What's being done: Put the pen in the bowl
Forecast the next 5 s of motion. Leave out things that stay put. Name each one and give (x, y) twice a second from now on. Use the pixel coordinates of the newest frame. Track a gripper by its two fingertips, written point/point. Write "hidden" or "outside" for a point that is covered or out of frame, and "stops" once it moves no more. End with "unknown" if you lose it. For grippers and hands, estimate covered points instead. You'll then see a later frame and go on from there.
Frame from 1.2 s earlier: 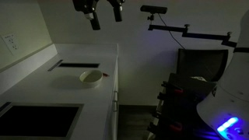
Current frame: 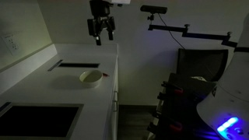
gripper: (110, 40)/(99, 45) (109, 47)/(99, 53) (107, 47)/(98, 53) (107, 58)/(99, 63) (106, 65)/(98, 69) (105, 70)/(99, 73) (101, 71)/(99, 72) (101, 69)/(99, 70) (92, 62)/(91, 63) (95, 64)/(94, 65) (95, 74)/(94, 75)

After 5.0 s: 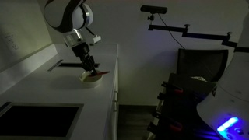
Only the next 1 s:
gripper: (95, 74)/(94, 75) (93, 75)/(92, 76) (90, 69)/(88, 74)

